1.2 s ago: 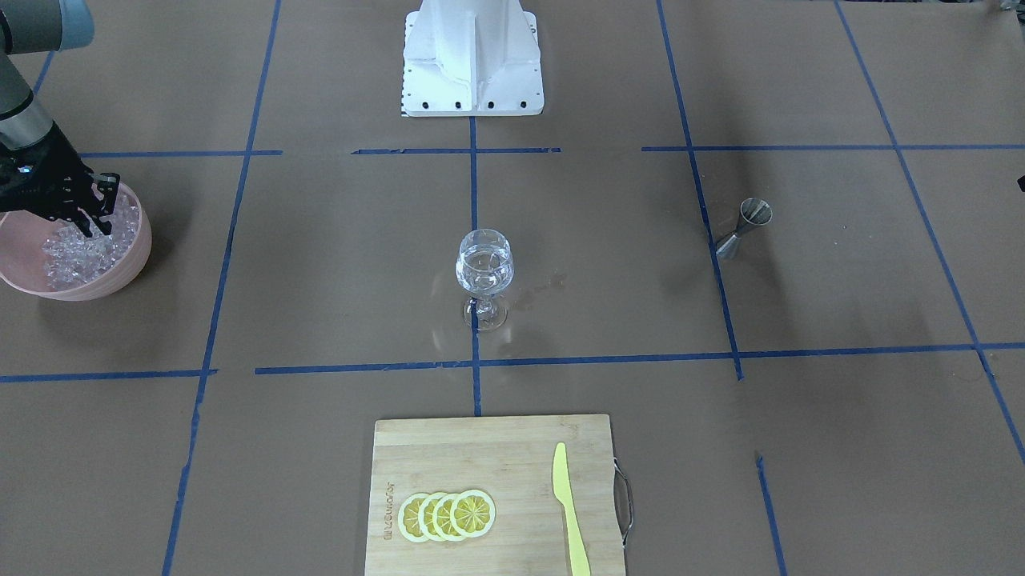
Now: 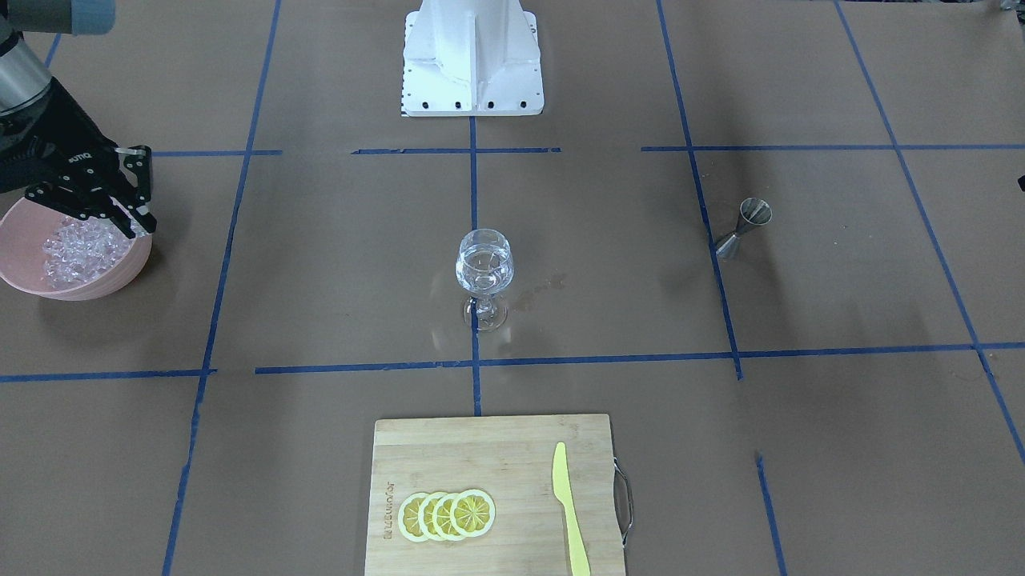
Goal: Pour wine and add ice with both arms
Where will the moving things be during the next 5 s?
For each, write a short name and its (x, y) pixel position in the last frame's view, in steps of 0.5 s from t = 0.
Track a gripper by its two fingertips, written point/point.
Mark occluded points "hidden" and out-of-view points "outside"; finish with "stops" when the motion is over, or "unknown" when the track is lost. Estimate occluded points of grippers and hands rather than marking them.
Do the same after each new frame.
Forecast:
clear ice cube: (139, 229) (230, 227) (375, 224) (453, 226) (469, 233) (484, 240) (484, 251) (484, 261) stops
robot's right gripper: (153, 229)/(138, 234) (274, 221)/(258, 224) (411, 220)/(396, 221) (484, 225)/(469, 226) (504, 230)/(489, 230) (495, 245)/(480, 245) (498, 244)/(481, 243) (523, 234)/(459, 233) (466, 247)/(389, 245) (250, 256)/(160, 265) (29, 257)/outside

